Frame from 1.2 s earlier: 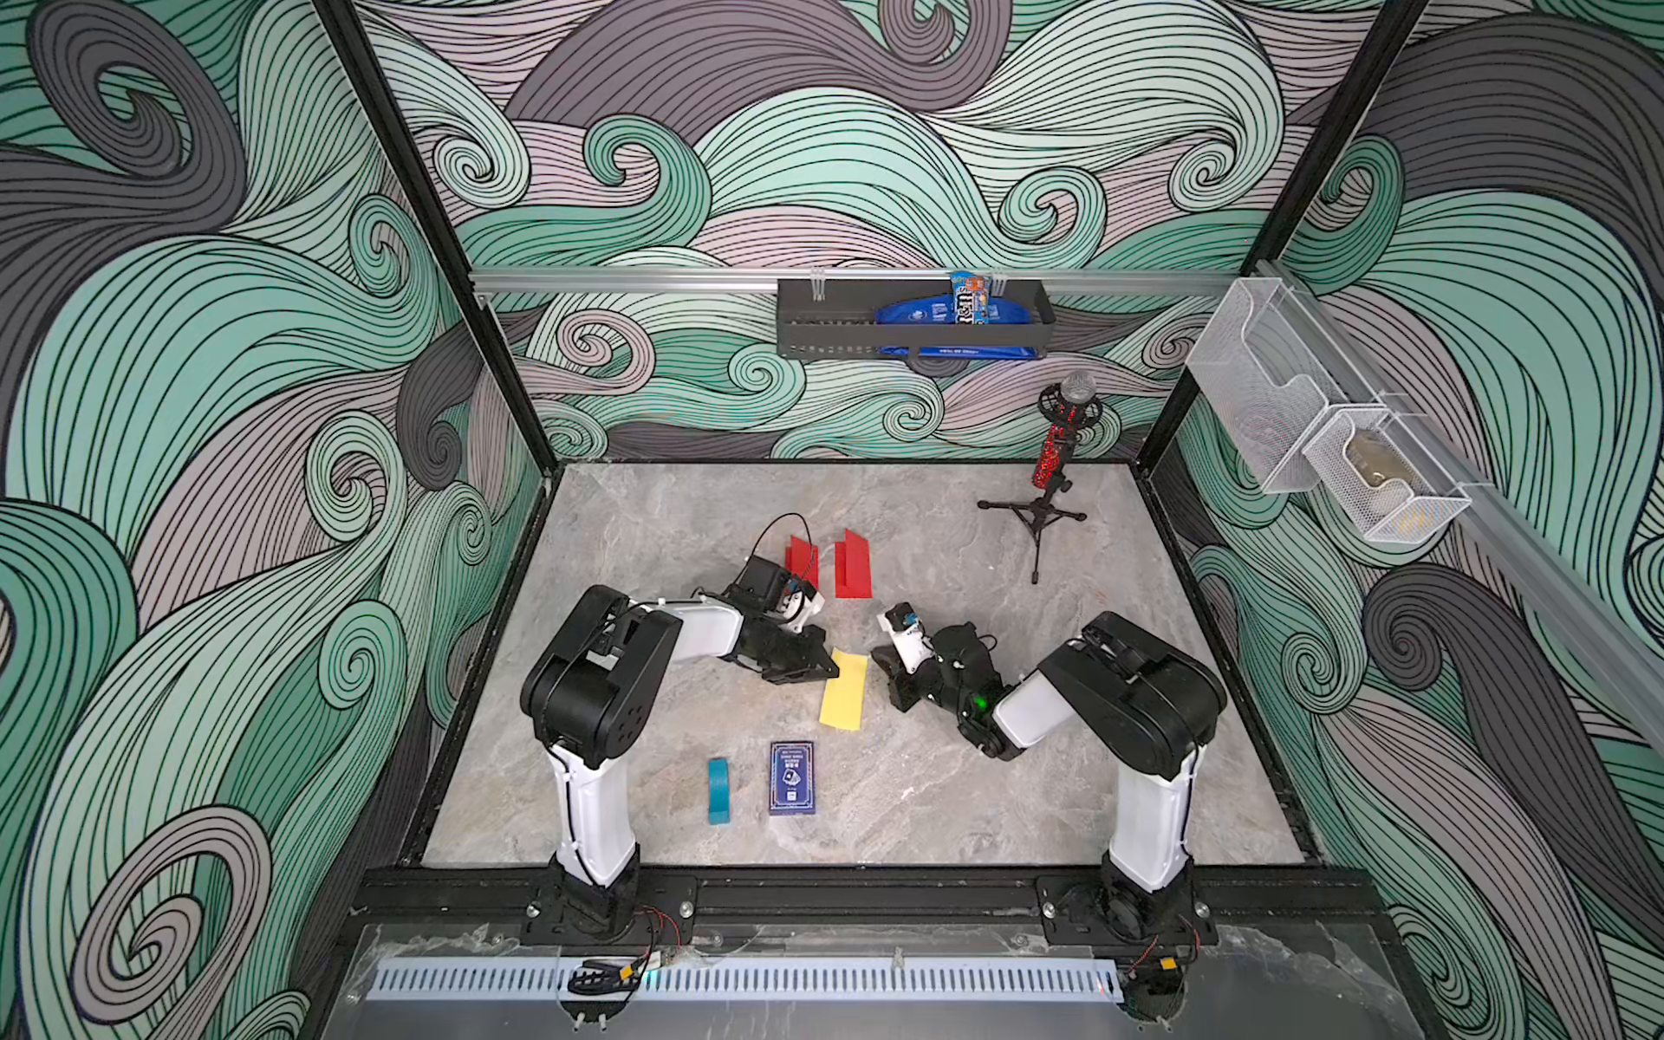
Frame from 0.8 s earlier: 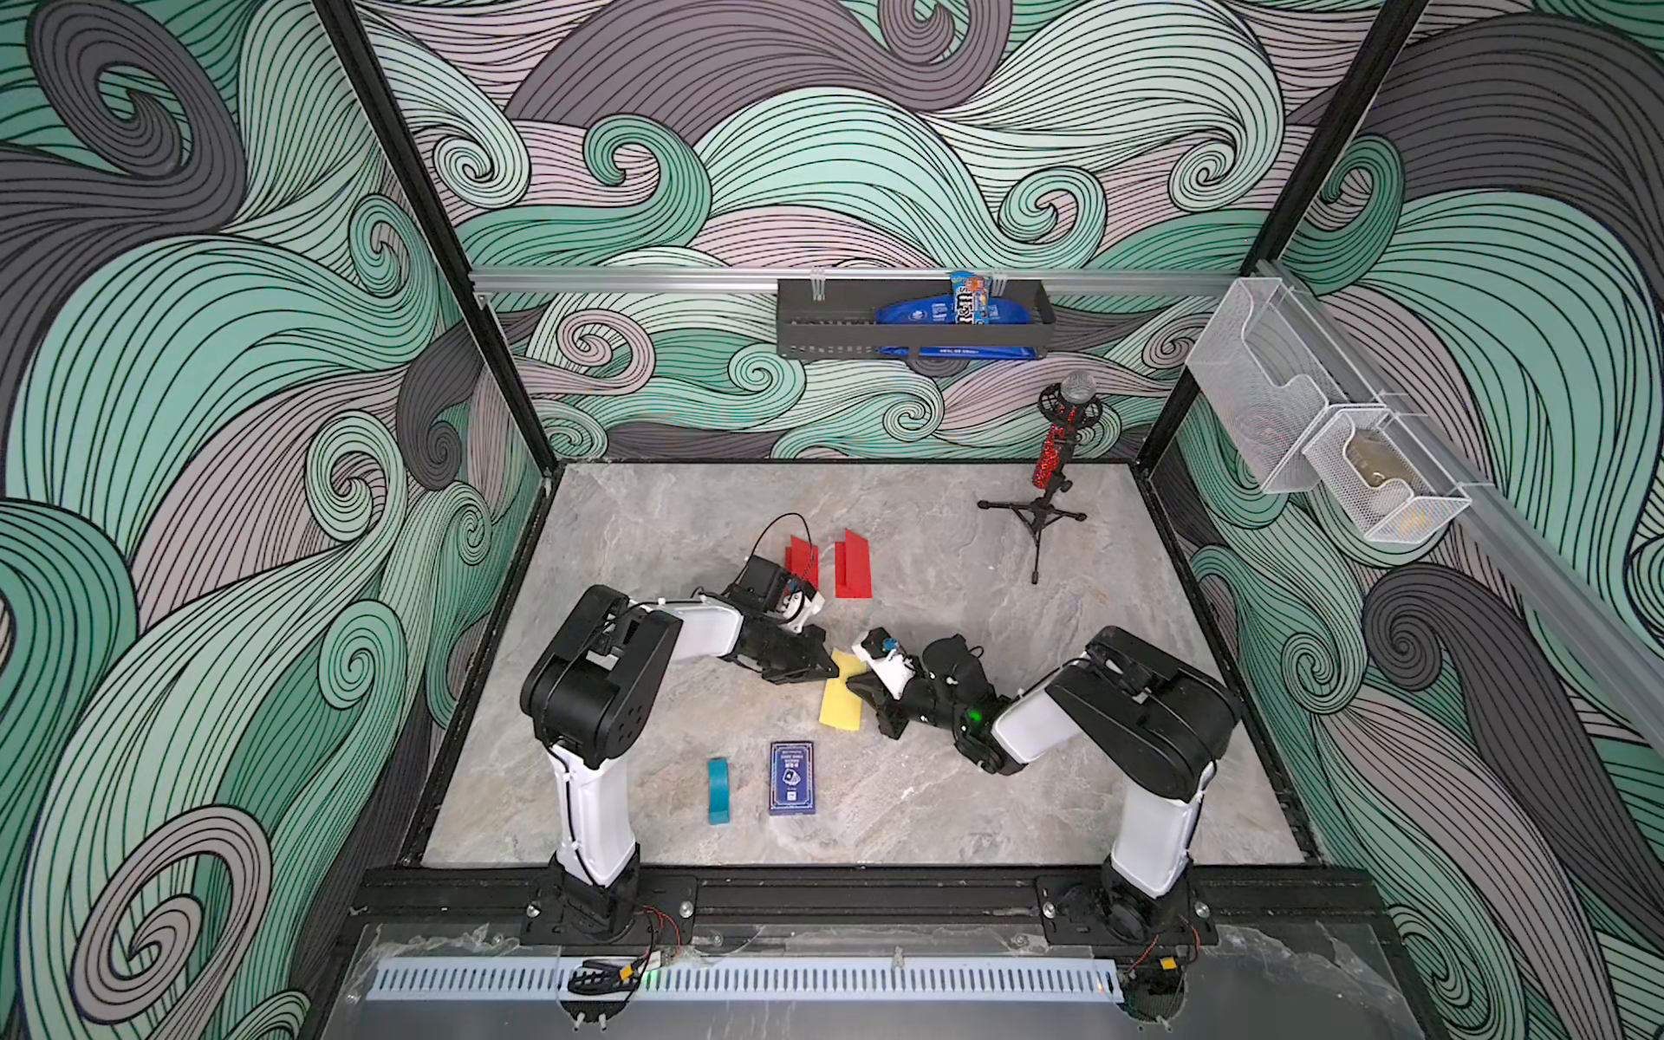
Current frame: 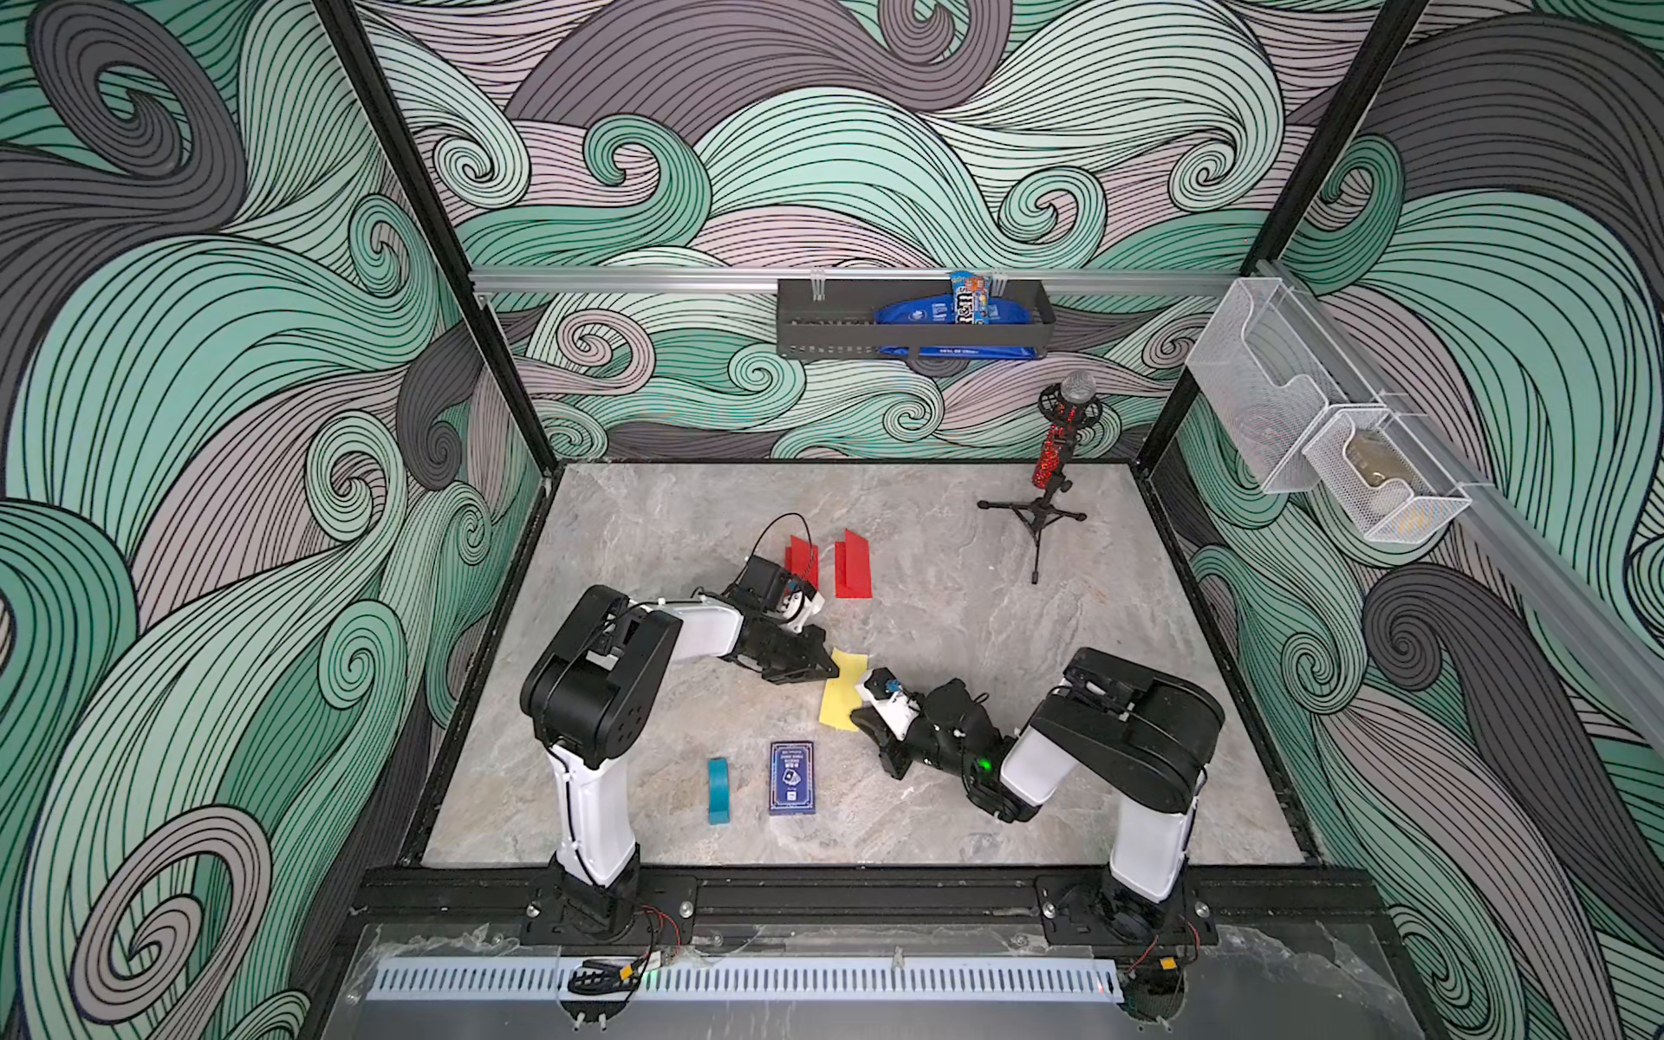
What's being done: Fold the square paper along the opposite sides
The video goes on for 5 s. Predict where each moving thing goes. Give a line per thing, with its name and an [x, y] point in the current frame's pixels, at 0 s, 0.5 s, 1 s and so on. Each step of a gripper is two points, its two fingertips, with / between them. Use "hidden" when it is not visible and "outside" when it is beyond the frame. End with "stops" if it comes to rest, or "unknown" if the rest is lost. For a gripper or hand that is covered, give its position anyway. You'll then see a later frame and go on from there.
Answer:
yellow paper: [842, 692] [842, 691] [847, 659] [857, 607] [860, 604] [861, 601] [892, 577] [917, 558] [922, 556] stops
robot's left gripper: [832, 675]/[834, 674] [832, 674]/[835, 674] [844, 637]/[846, 636] [849, 593]/[850, 592] [849, 588]/[851, 586] [849, 586]/[851, 584] [846, 573]/[862, 554] [825, 604]/[847, 587] [817, 626]/[840, 609] stops
robot's right gripper: [853, 723]/[855, 720] [854, 740]/[859, 733] [875, 653]/[899, 642] [877, 634]/[884, 646] [879, 636]/[881, 641] [884, 636]/[884, 636] [902, 603]/[902, 603] [932, 573]/[933, 573] [941, 582]/[942, 582] [949, 579]/[950, 579] [953, 587]/[955, 589]

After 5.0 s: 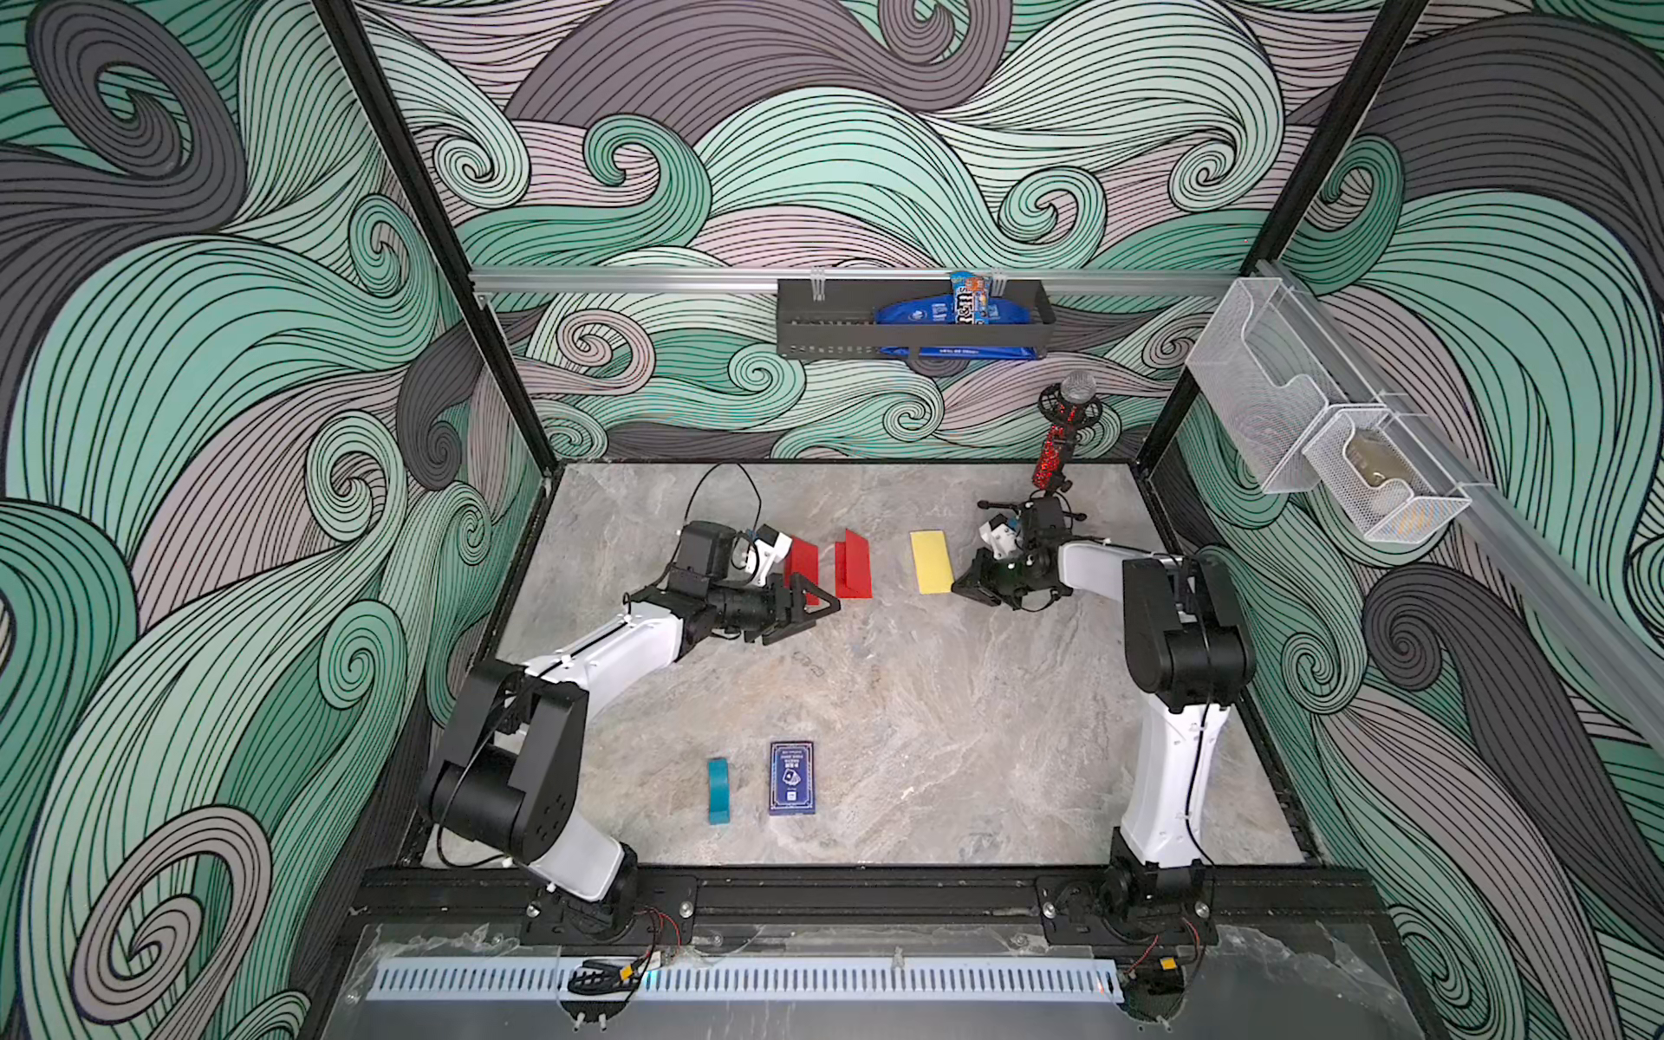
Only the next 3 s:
robot's left gripper: [815, 621]/[838, 606] [815, 621]/[838, 606] [805, 620]/[835, 605] [680, 590]/[743, 580] [636, 615]/[699, 612] [628, 604]/[690, 603] unknown
robot's right gripper: [953, 587]/[955, 589] [953, 582]/[960, 587] [948, 567]/[960, 574] [996, 582]/[1056, 576] [1036, 606]/[1104, 606] [1053, 586]/[1119, 588] unknown

